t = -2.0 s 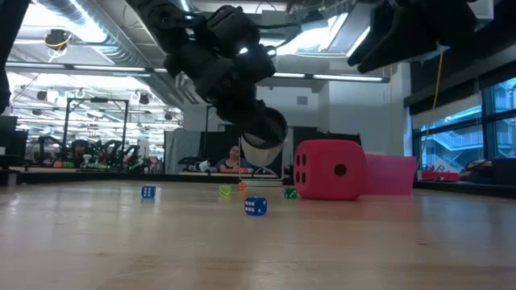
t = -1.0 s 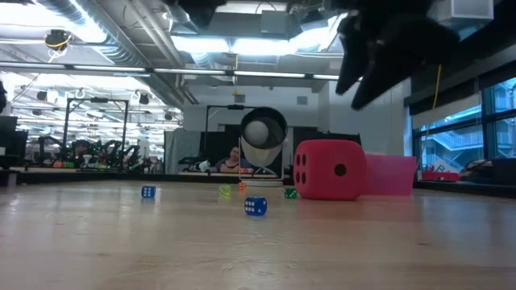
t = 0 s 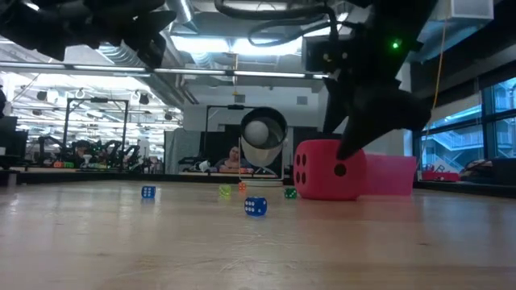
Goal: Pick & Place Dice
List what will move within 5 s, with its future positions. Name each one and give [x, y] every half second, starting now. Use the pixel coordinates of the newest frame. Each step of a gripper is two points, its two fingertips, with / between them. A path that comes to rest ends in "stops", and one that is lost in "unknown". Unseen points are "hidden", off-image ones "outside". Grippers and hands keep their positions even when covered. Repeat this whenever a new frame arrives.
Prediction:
large red foam die: [330, 170] [327, 165] [328, 170] [328, 170] [330, 169] [336, 133] [344, 88] [352, 83] [362, 88] [371, 93] [378, 118]
robot's left gripper: [176, 17]/[167, 5] [174, 14]/[165, 3] [174, 15]/[165, 3] [174, 16]/[164, 4] [173, 21]/[164, 10] [173, 25]/[163, 14] [172, 29]/[162, 18] stops
robot's right gripper: [338, 158]/[326, 134] [334, 175]/[324, 146] [336, 174]/[328, 154] [333, 171]/[328, 158] [334, 164]/[329, 153] [339, 132]/[335, 125] [346, 74]/[343, 68] [353, 48]/[352, 45] [347, 36]/[347, 36] [380, 74]/[379, 72] [382, 103]/[381, 99]

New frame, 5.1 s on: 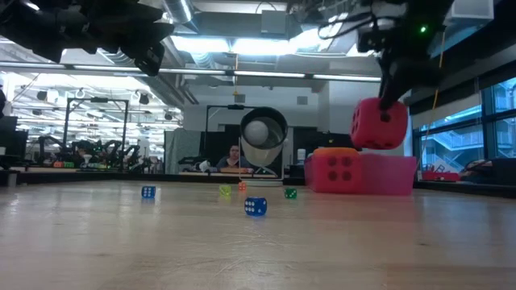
large red foam die: [379, 123] [384, 133] [384, 137] [382, 139] [382, 139] [382, 139] [382, 139] [382, 139] [382, 139] [381, 140] [377, 148]
robot's right gripper: [382, 108]/[380, 105] [385, 125]/[383, 121] [383, 126]/[381, 121] [382, 127]/[380, 122] [380, 127]/[378, 122] [382, 129]/[379, 122] [377, 110]/[372, 99] [395, 104]/[392, 99] [393, 112]/[393, 112] [392, 143]/[392, 143] [386, 143]/[386, 143]

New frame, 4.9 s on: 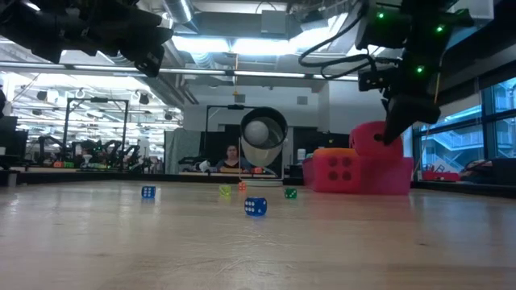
large red foam die: [377, 143] [381, 171] stops
robot's left gripper: [173, 35]/[163, 25] [173, 36]/[163, 26] [176, 42]/[168, 33] [183, 90]/[180, 84] [193, 112]/[191, 107] [197, 123]/[194, 118] [185, 138]/[179, 133] [159, 161]/[154, 159] [158, 167]/[153, 165] [153, 177]/[147, 176] [151, 192]/[146, 192]
robot's right gripper: [385, 143]/[385, 143] [384, 142]/[384, 142] [345, 66]/[346, 66] [332, 32]/[332, 33] [330, 37]/[330, 38] [327, 25]/[327, 26] [334, 21]/[326, 34] [336, 35]/[323, 57] [330, 44]/[321, 62] stops

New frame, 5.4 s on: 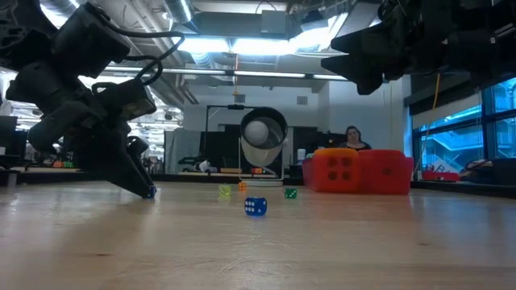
small blue die: [149, 192] [150, 192] [150, 192] [158, 177] [196, 103] [228, 46] [238, 54] [243, 57] stops
robot's left gripper: [151, 194]/[146, 194] [151, 195]/[145, 195] [148, 195]/[146, 195] [151, 192]/[149, 192] [197, 113]/[196, 113] [229, 45]/[229, 46] [238, 54]/[237, 56] [245, 54]/[245, 56] stops
robot's right gripper: [330, 45]/[321, 63] [330, 45]/[321, 63] [330, 45]/[321, 63] [330, 45]/[321, 63] [321, 26]/[313, 49] [293, 24]/[294, 47] [274, 39]/[270, 67] [246, 38]/[240, 67] [245, 36]/[239, 64] [243, 43]/[240, 61] [242, 50]/[240, 59]

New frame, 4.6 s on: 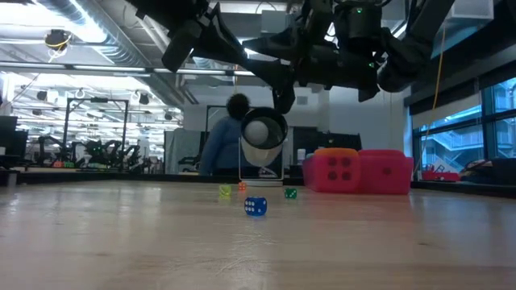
small blue die: [243, 56] [244, 56] [244, 55] [246, 53] [248, 48] [263, 33] [291, 25] [330, 42] [366, 54] [373, 61] [363, 71]
robot's left gripper: [244, 54]/[244, 56] [245, 54]/[245, 56] [245, 53]/[245, 56] [246, 47]/[245, 55] [238, 34]/[237, 46] [214, 11]/[210, 12] [192, 45]/[186, 44] [168, 51]/[161, 45] [168, 49]/[160, 43] [168, 49]/[160, 43] [172, 44]/[167, 39]
robot's right gripper: [243, 45]/[240, 61] [242, 50]/[240, 58] [242, 51]/[241, 58] [243, 49]/[241, 56] [244, 47]/[242, 54] [257, 26]/[256, 31] [292, 27]/[292, 31] [326, 46]/[327, 48] [368, 51]/[367, 55] [378, 68]/[379, 70] [373, 66]/[374, 68]

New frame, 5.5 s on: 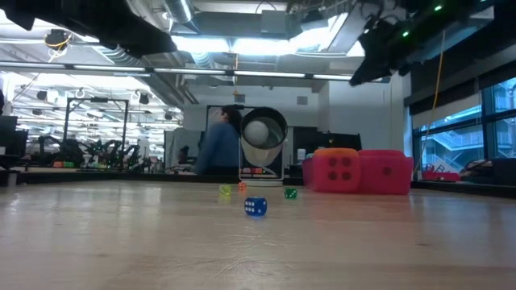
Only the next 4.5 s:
robot's left gripper: [177, 48]/[171, 42] [185, 59]/[180, 54] [185, 60]/[180, 55] [185, 60]/[180, 55] [185, 60]/[180, 55] [185, 60]/[180, 55] [185, 60]/[180, 55] [185, 60]/[180, 55] [185, 62]/[179, 57] [181, 69]/[175, 65]
robot's right gripper: [351, 83]/[353, 84] [344, 119]/[346, 119] [347, 147]/[350, 147] [351, 162]/[353, 162] [353, 172]/[356, 172] [352, 173]/[355, 173] [351, 173]/[355, 173] [349, 172]/[356, 173] [341, 153]/[347, 154] [315, 96]/[319, 99]

